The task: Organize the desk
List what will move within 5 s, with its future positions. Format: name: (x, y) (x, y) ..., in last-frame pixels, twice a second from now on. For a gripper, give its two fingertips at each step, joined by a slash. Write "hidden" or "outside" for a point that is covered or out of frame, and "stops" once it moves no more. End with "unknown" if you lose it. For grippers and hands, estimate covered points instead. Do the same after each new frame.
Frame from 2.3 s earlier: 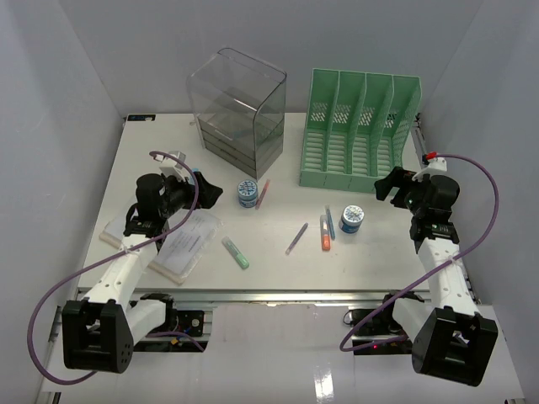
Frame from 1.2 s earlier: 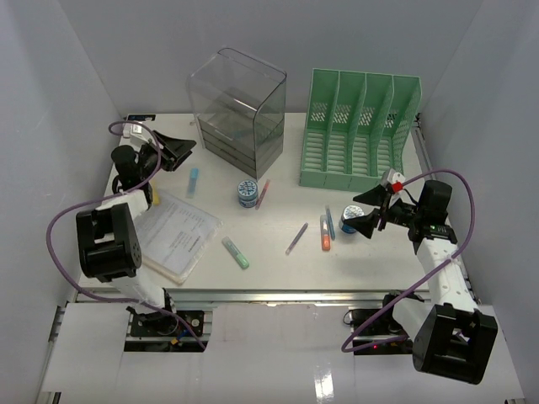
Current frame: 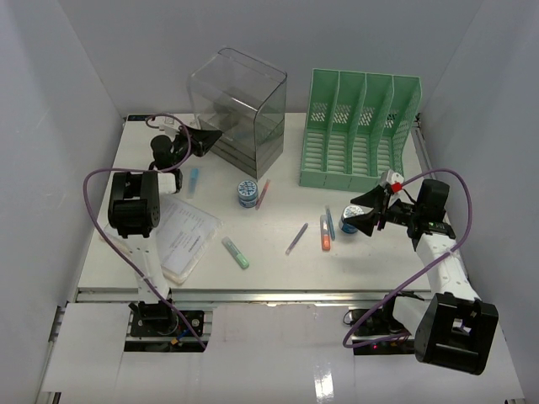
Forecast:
pink pen: (263, 194) (267, 196) (274, 198) (282, 201) (288, 205) (296, 208) (303, 211) (300, 210) stops
robot's left gripper: (220, 133)/(220, 132) (213, 132)/(213, 131) (210, 132)/(210, 131) (210, 131)/(210, 130) (210, 132)/(210, 131) (210, 131)/(210, 130) (200, 147)/(208, 140) (238, 192)/(259, 194) (234, 186)/(257, 191) (240, 184)/(258, 188) (232, 186)/(250, 184)
robot's right gripper: (344, 218)/(350, 200) (309, 193)/(317, 175) (264, 148)/(274, 141) (251, 144)/(261, 139) (251, 137)/(258, 135) (249, 138)/(250, 138) (250, 134)/(250, 134) stops

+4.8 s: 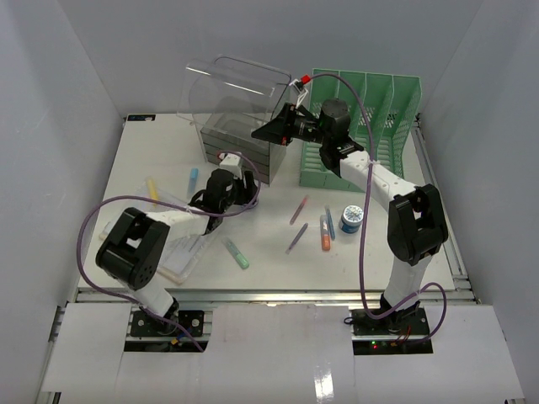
blue and white jar: (248, 194) (242, 178) (235, 154) (236, 144) (236, 132) (236, 121) (244, 131) (251, 123) (246, 121) stops
robot's left gripper: (238, 186)/(256, 188) (216, 172)/(225, 162) (223, 152)/(224, 141) (226, 142)/(224, 131) (226, 126)/(224, 115) (222, 117)/(223, 107) (223, 118)/(227, 107) (225, 120)/(229, 108) (216, 138)/(219, 129) (215, 137)/(217, 128) (213, 131)/(213, 123)
robot's right gripper: (251, 134)/(251, 134) (251, 133)/(252, 133) (252, 133)/(252, 133) (252, 134)/(252, 134) (252, 133)/(252, 133) (252, 133)/(252, 133) (252, 133)/(252, 133) (253, 133)/(253, 133) (255, 135)/(255, 135) (257, 148)/(263, 141) (309, 180)/(325, 163)

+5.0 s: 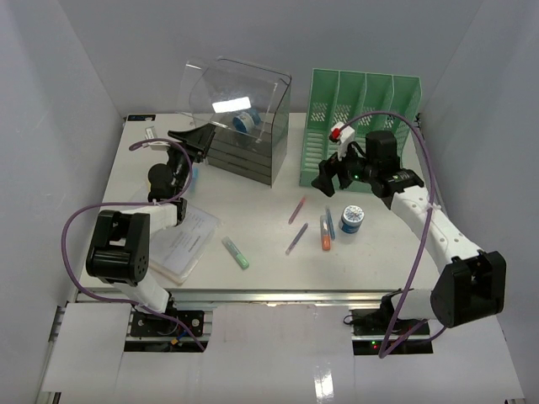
clear hinged lid: (229, 95) (229, 95) (229, 94) (229, 92) (229, 91) (229, 89) (229, 84) stops
blue and white jar: (351, 219) (351, 219) (351, 219) (349, 217) (335, 207) hidden hidden (251, 130) (259, 131) stops
robot's left gripper: (212, 131)/(213, 123) (214, 131)/(214, 123) (214, 128)/(214, 120) (214, 128)/(215, 120) (215, 125)/(215, 118) (216, 120)/(217, 112) (214, 113)/(217, 105) (210, 111)/(213, 104) (210, 112)/(213, 105) (210, 112)/(213, 105) (209, 117)/(213, 108)
robot's right gripper: (313, 182)/(330, 166) (341, 216)/(364, 206) (343, 222)/(366, 213) (346, 223)/(363, 214) (339, 217)/(350, 201) (280, 215)/(276, 192) (254, 178)/(253, 157) (249, 143)/(252, 126) (256, 143)/(258, 122) (253, 166)/(251, 140) (271, 228)/(260, 201)

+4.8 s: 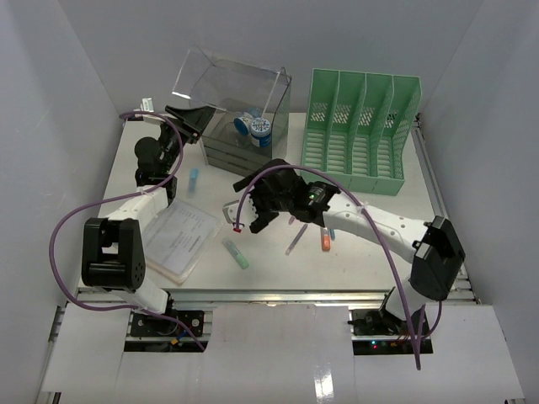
clear hinged lid: (229, 81) (229, 90) (235, 103) (237, 109) stops
smoky plastic drawer: (243, 165) (243, 165) (243, 165) (243, 165) (243, 165) (243, 165) (243, 165) (242, 166) (237, 171) (234, 174) (234, 174)
robot's left gripper: (210, 113)/(213, 105) (208, 124)/(212, 114) (211, 152)/(216, 139) (215, 184)/(220, 170) (228, 178)/(230, 168) (229, 163)/(230, 157) (230, 157)/(230, 154) (230, 156)/(230, 155) (225, 173)/(225, 173) (221, 183)/(222, 178) (203, 185)/(211, 174)
robot's right gripper: (254, 207)/(244, 181) (289, 228)/(282, 199) (306, 224)/(308, 195) (317, 214)/(323, 190) (328, 210)/(334, 187) (328, 212)/(333, 189) (328, 212)/(334, 190) (329, 212)/(334, 190) (329, 214)/(334, 192) (329, 213)/(335, 192) (329, 208)/(340, 191)

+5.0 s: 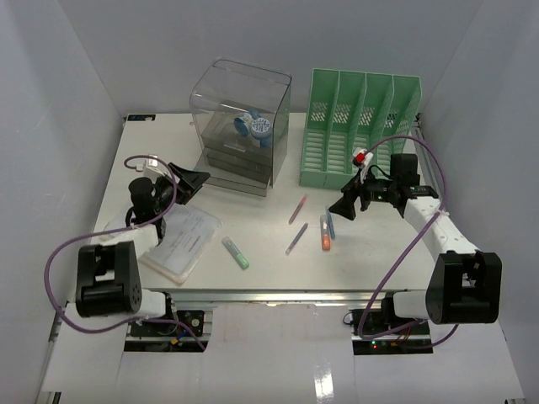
yellow highlighter: hidden hidden (152, 191) (152, 191) (157, 187) (181, 177) (230, 171) (254, 169) (258, 169) stops
green highlighter: (236, 252) (236, 252) (236, 252) (236, 252) (236, 252) (236, 252) (236, 252) (236, 252) (236, 252) (237, 252) (249, 247)
robot's left gripper: (201, 185)/(209, 174) (170, 195)/(188, 186) (151, 199)/(170, 190) (145, 189)/(158, 184) (150, 190)/(156, 187) (190, 164)/(193, 159) (228, 168)/(230, 158) (225, 162)/(234, 144) (155, 181)/(183, 176) (149, 196)/(178, 188) (152, 195)/(181, 188)
robot's right gripper: (329, 208)/(340, 191) (327, 210)/(340, 190) (324, 221)/(333, 199) (324, 226)/(332, 202) (324, 227)/(332, 203) (324, 227)/(332, 204) (324, 230)/(332, 207) (287, 251)/(288, 225) (221, 253)/(234, 232) (230, 253)/(238, 241) (243, 244)/(244, 238)

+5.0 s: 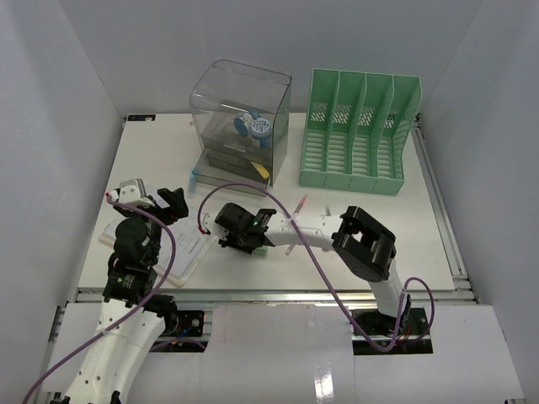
green highlighter: (249, 247) hidden (237, 173) stops
blue highlighter: (192, 183) (192, 183) (192, 183) (192, 183) (191, 183) (188, 183) (182, 186) (196, 179) (229, 158) (234, 158) (237, 159)
robot's left gripper: (152, 195)/(180, 188) (164, 197)/(192, 192) (173, 200)/(200, 196) (174, 202)/(193, 192) (179, 181)/(197, 177) (181, 183)/(195, 180) (182, 184)/(188, 183) (179, 156)/(184, 152) (229, 158)/(230, 152) (227, 154)/(229, 137) (209, 157)/(211, 155)
robot's right gripper: (243, 246)/(245, 239) (229, 151)/(231, 144) (232, 172)/(236, 153) (264, 204)/(260, 179) (310, 227)/(305, 203) (313, 226)/(308, 202) (313, 227)/(308, 204) (314, 227)/(309, 203) (317, 225)/(313, 201) (319, 224)/(316, 200) (320, 225)/(318, 202)

